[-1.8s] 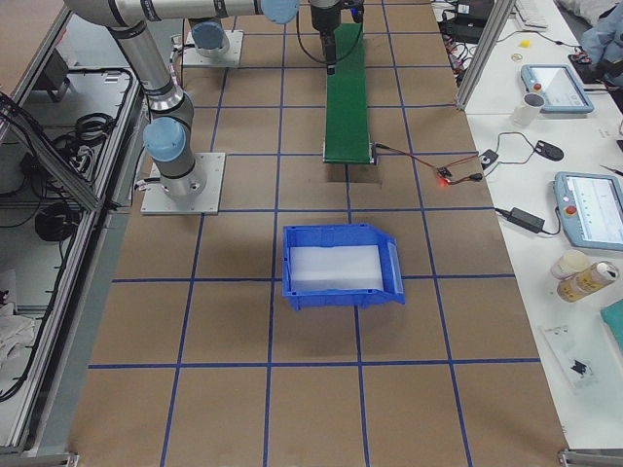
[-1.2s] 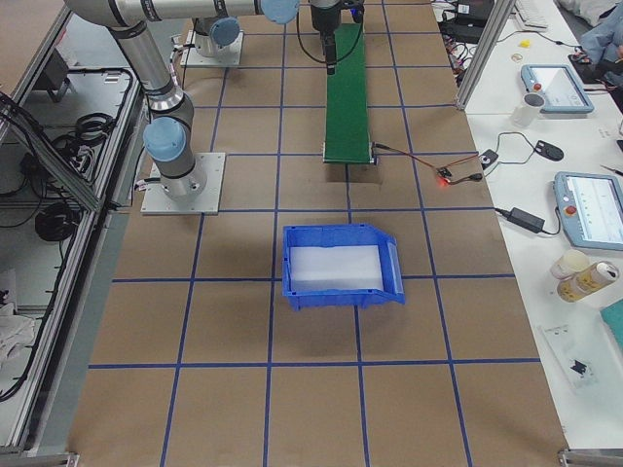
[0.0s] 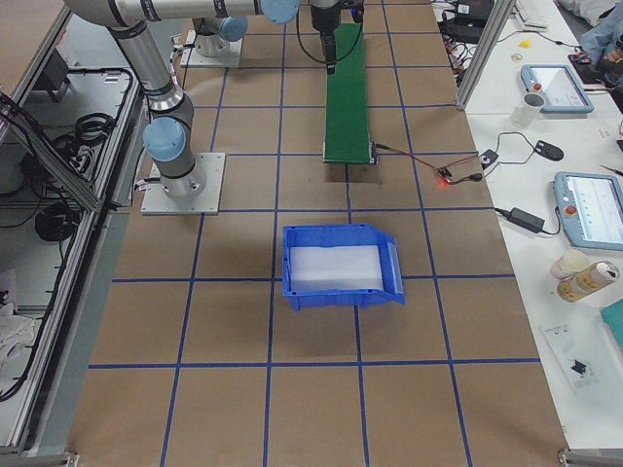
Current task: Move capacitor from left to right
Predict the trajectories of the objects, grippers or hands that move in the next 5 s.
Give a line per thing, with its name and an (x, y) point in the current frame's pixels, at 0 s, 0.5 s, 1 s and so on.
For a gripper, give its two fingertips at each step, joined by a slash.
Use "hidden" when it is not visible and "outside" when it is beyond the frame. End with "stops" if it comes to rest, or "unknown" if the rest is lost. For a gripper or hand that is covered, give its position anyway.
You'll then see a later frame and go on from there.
robot's left gripper: outside/(314, 1) outside/(312, 5) outside/(312, 6) outside outside outside/(342, 3) (346, 18)/(345, 21) (349, 27)/(348, 31) (344, 17)/(343, 25) outside/(336, 3) outside

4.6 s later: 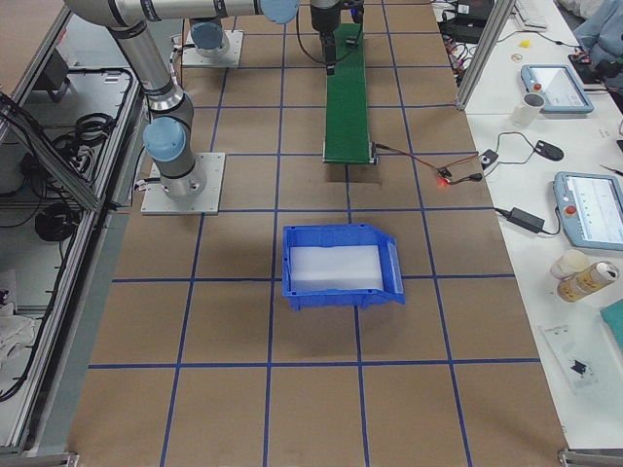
robot's right gripper: (328, 58)/(331, 75) (329, 61)/(332, 78) (347, 78)/(351, 96) (356, 100)/(359, 118) (354, 111)/(356, 131) stops

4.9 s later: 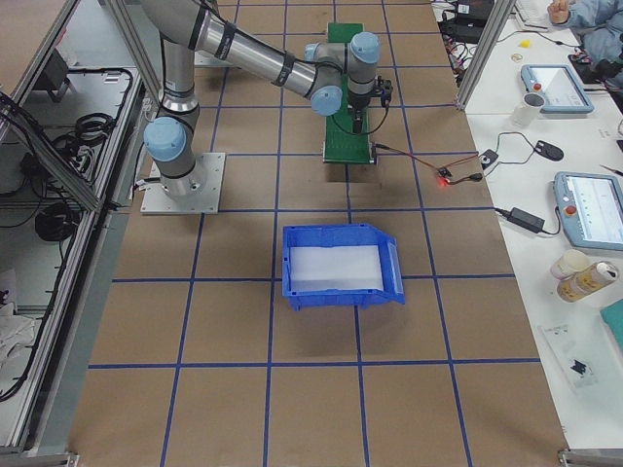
small black capacitor: hidden hidden hidden (358, 132) (362, 133) (366, 144) (365, 185) (359, 234) (353, 262) stops
robot's right gripper: (356, 113)/(356, 134) (359, 115)/(356, 135) (360, 116)/(356, 136) (359, 125)/(356, 141) (360, 137)/(360, 143) (369, 136)/(369, 142) (366, 182)/(369, 190) (360, 243)/(364, 253) (354, 256)/(358, 266) (345, 204)/(353, 231) (342, 112)/(349, 134)

